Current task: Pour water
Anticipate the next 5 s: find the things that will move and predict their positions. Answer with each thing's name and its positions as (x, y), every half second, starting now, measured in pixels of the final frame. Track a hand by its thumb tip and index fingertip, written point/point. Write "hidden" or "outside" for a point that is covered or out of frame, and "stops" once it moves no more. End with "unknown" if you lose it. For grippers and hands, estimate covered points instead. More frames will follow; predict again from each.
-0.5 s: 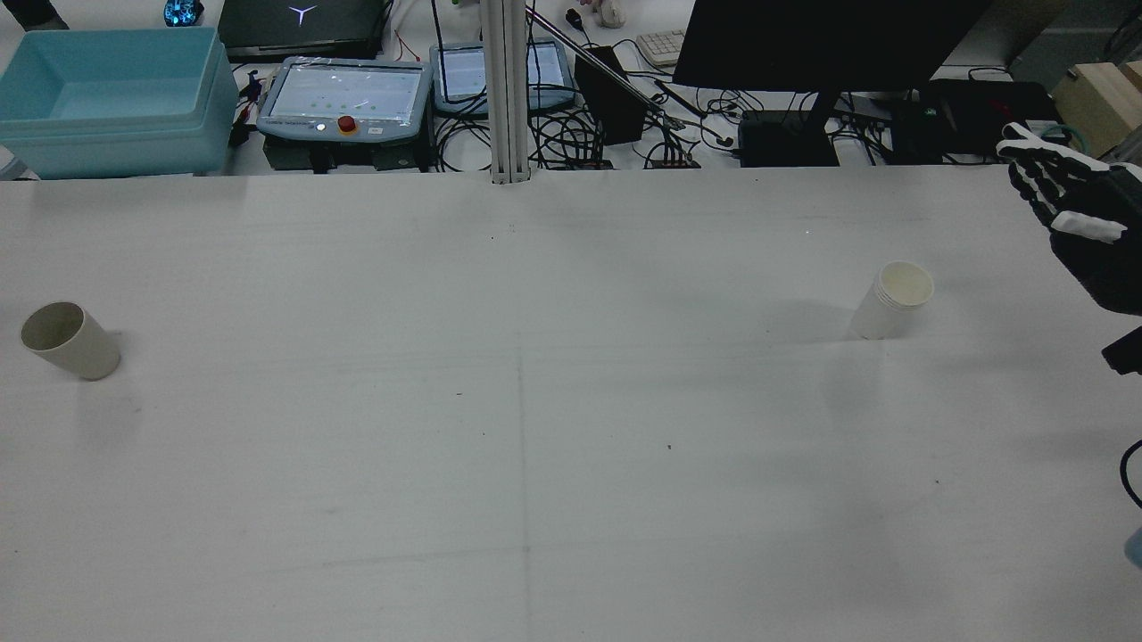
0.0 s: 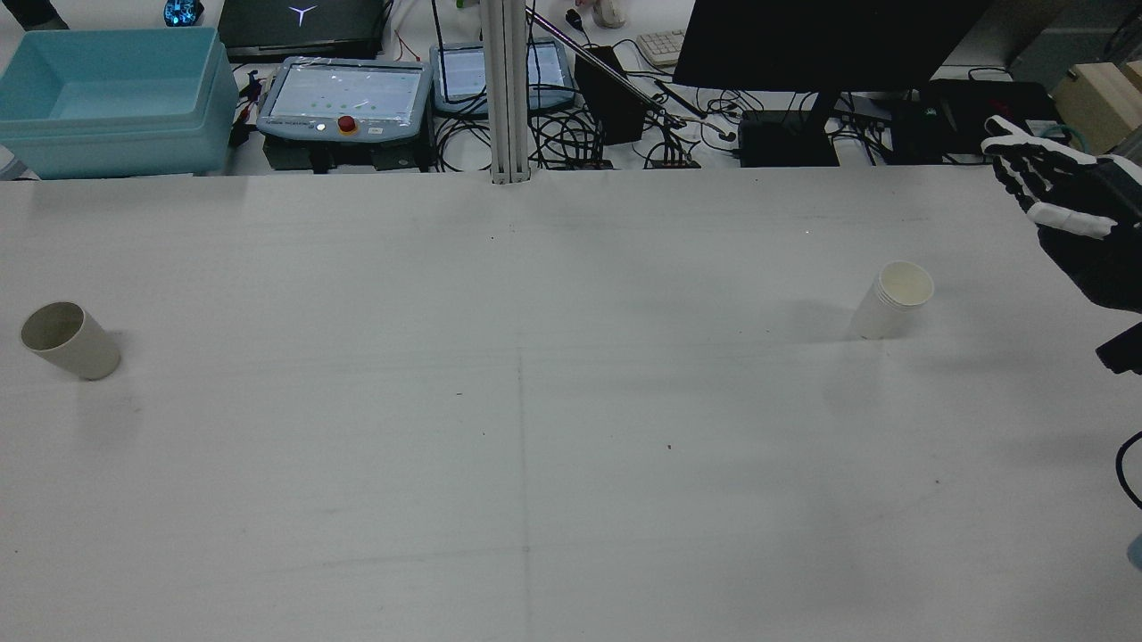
beige paper cup: (73, 341) (73, 341) (73, 341) (74, 339) (78, 335) (85, 330) (81, 318) (92, 293) (89, 280) stops
left robot hand: outside outside outside (71, 388)/(76, 266) (104, 370)/(120, 256) (114, 366)/(137, 262) (115, 340)/(131, 256) (127, 311)/(143, 229) (125, 300)/(141, 214) stops
right robot hand: (1028, 212)/(989, 119) (1021, 217)/(983, 122) (1015, 222)/(977, 125) (1012, 225)/(975, 127) (1016, 225)/(979, 127) (1027, 232)/(988, 130) (1035, 247)/(1014, 159) (996, 279)/(983, 207) (902, 327)/(891, 235) (875, 326)/(865, 250) (860, 308)/(856, 255)

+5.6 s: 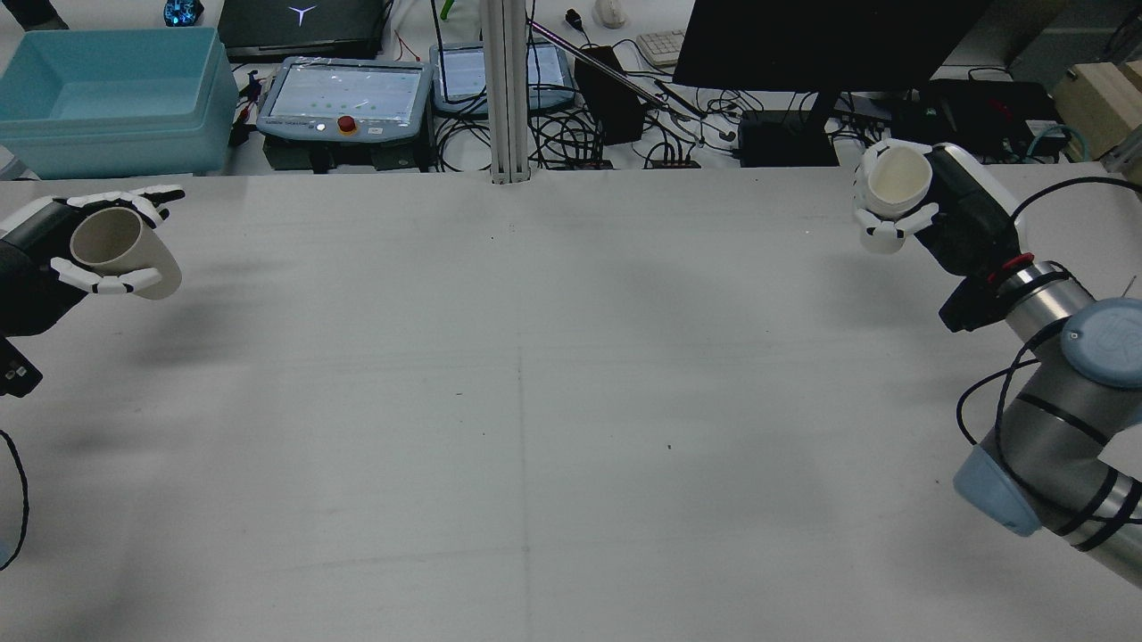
beige paper cup: (125, 251) (349, 314) (402, 319) (458, 294) (483, 278) (439, 291) (356, 310) (201, 314) (57, 328) (32, 352) (8, 376)
white paper cup: (892, 196) (846, 50) hidden (589, 39) (539, 141) (654, 146) (772, 132) (847, 143) (904, 185) (915, 218) (926, 250)
left robot hand: (159, 275)/(182, 187) (377, 350)/(408, 268) (430, 355)/(461, 276) (488, 327)/(517, 246) (514, 312)/(542, 227) (468, 324)/(498, 241) (385, 341)/(415, 259) (231, 342)/(263, 258) (100, 344)/(132, 253) outside outside
right robot hand: (858, 214)/(860, 168) (798, 70)/(807, 12) outside (591, 105)/(580, 9) (549, 199)/(501, 84) (649, 202)/(614, 96) (752, 186)/(739, 94) (811, 178)/(816, 107) (869, 201)/(873, 149) (889, 228)/(885, 166) (909, 255)/(897, 184)

